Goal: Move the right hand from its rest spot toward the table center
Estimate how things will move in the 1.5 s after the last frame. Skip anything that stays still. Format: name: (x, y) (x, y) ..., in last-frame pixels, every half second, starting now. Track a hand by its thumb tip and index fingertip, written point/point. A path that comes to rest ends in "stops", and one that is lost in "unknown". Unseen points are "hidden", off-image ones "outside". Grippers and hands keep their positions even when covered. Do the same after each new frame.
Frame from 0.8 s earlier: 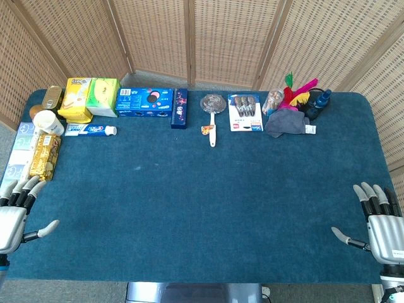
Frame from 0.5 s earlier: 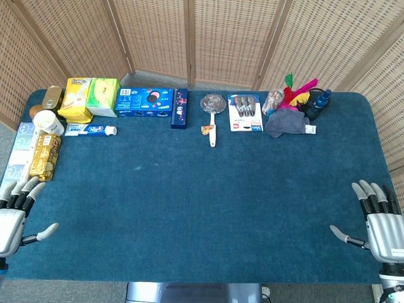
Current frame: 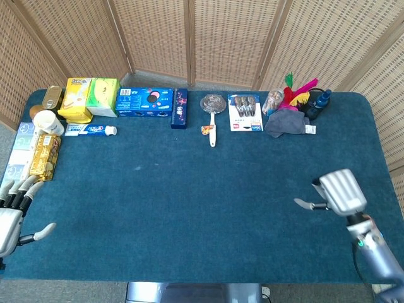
right robot hand: (294, 199)/(324, 196) (279, 188)/(295, 184) (256, 183)/(263, 184) (234, 184)/(239, 187)

